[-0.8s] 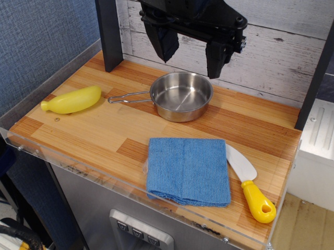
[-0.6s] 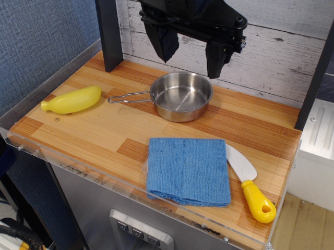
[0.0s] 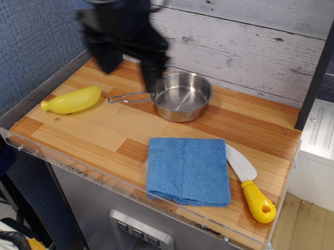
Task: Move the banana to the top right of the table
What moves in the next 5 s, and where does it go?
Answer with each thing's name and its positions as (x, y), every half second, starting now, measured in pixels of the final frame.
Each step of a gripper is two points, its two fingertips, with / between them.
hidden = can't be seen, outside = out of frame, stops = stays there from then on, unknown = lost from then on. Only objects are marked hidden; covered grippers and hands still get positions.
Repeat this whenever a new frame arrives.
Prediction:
yellow toy banana: (73, 101) (73, 101) (73, 101) (73, 101) (71, 101) (71, 101) (70, 85) (70, 66) (92, 46) (157, 47) (211, 79)
black robot gripper: (108, 72)/(151, 90) (62, 73)/(99, 90) (52, 69)/(83, 84) (49, 76)/(75, 92) (55, 92)/(77, 109) (61, 100)/(79, 117) (62, 85)/(81, 100) (62, 65)/(85, 79) (83, 46)/(110, 58) (148, 49)/(176, 61) (201, 82)/(229, 95)

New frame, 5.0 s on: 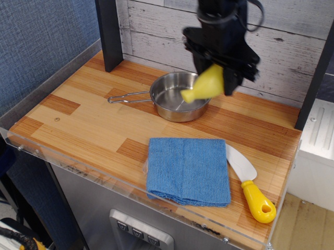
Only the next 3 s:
yellow toy banana: (211, 79) (227, 99) (243, 119) (250, 127) stops
black robot gripper: (201, 82)/(229, 95) (217, 102)/(243, 115) (233, 122)/(256, 135) (236, 130)/(264, 147) (236, 118)/(271, 136) (239, 82)/(277, 96) (231, 48)/(273, 60)

